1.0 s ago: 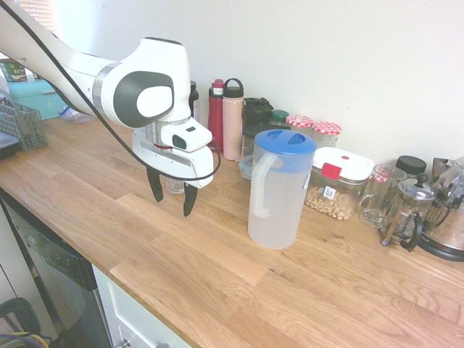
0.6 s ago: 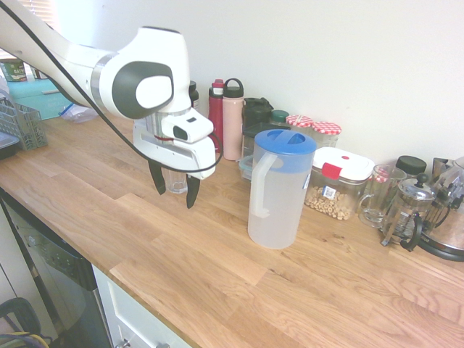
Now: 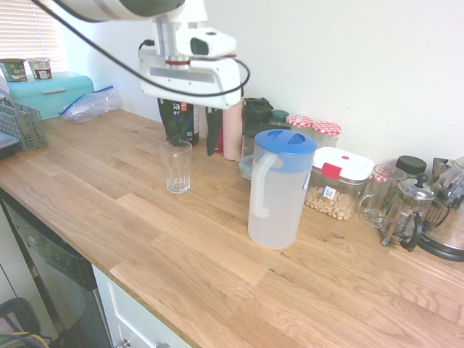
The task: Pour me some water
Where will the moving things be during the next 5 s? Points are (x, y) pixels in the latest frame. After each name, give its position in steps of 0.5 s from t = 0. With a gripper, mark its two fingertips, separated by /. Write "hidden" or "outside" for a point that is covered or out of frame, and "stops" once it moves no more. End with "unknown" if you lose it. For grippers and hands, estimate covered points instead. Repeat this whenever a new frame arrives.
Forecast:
translucent pitcher with blue lid: (281, 189) (281, 189) (281, 189) (281, 189) (281, 189) (266, 173) (252, 157) (234, 144) (199, 141) (185, 144) (188, 160)
gripper: (215, 148)/(182, 139) (259, 153)/(222, 140) (279, 179)/(243, 165) (284, 182)/(248, 168) (274, 183)/(253, 175) (266, 180)/(258, 177) (263, 163)/(259, 162) (216, 118)/(212, 117) (191, 108)/(187, 108) (183, 109)/(179, 110) (190, 123)/(187, 124)

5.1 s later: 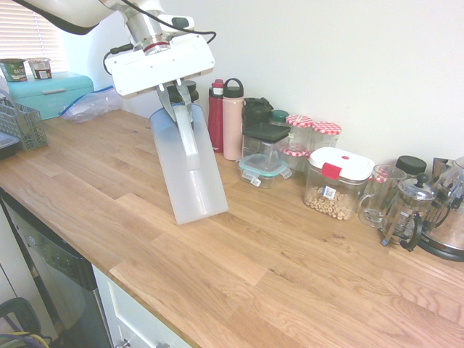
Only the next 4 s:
translucent pitcher with blue lid: (188, 163) (189, 168) (194, 172) (194, 167) (220, 154) (264, 157) (287, 179) (295, 186) (293, 191)
gripper: (190, 125)/(186, 126) (189, 127)/(185, 129) (192, 130)/(189, 131) (196, 128)/(192, 130) (226, 111)/(222, 112) (275, 134)/(271, 134) (284, 168)/(281, 167) (289, 176)/(285, 175) (287, 187)/(282, 186)

